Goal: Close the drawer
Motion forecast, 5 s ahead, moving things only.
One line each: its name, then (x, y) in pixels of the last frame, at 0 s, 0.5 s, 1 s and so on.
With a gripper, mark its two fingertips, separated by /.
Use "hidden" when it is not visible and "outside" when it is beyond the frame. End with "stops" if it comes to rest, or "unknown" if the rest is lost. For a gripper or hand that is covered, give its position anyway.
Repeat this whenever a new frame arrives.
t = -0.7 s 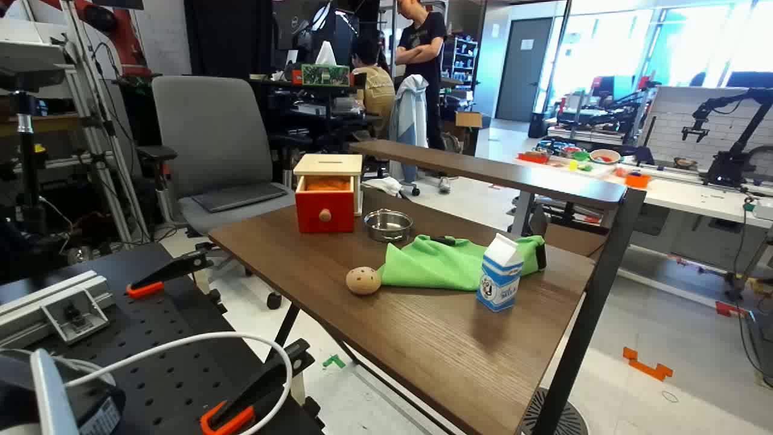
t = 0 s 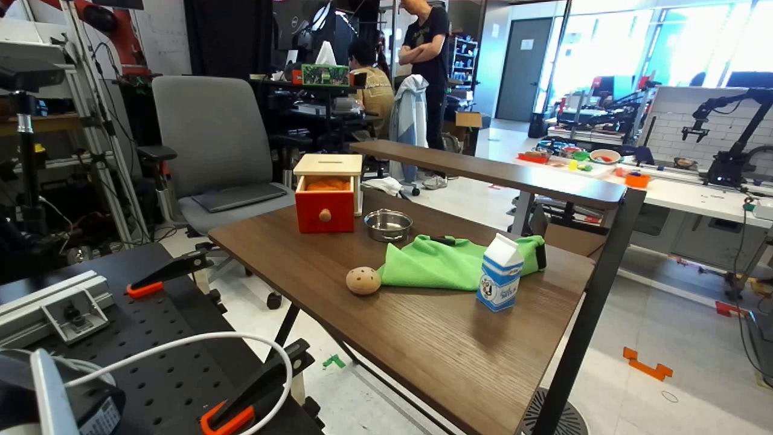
gripper: outside (255, 4)/(210, 32) (314, 176)/(248, 189) (324, 182)/(257, 194) (313, 193)/(258, 196) (306, 196)/(249, 201) (306, 215)/(251, 219) (306, 215)/(252, 217) (309, 216)/(262, 213) (328, 221)/(283, 218) (337, 212)/(296, 209)

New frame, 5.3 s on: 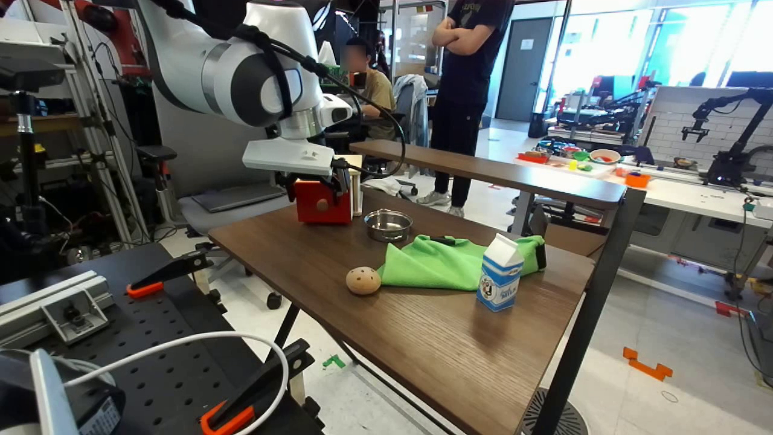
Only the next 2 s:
gripper: (335, 202)/(295, 199) (333, 194)/(294, 190) (331, 189)/(294, 184) (330, 187)/(293, 181) (340, 194)/(302, 188)

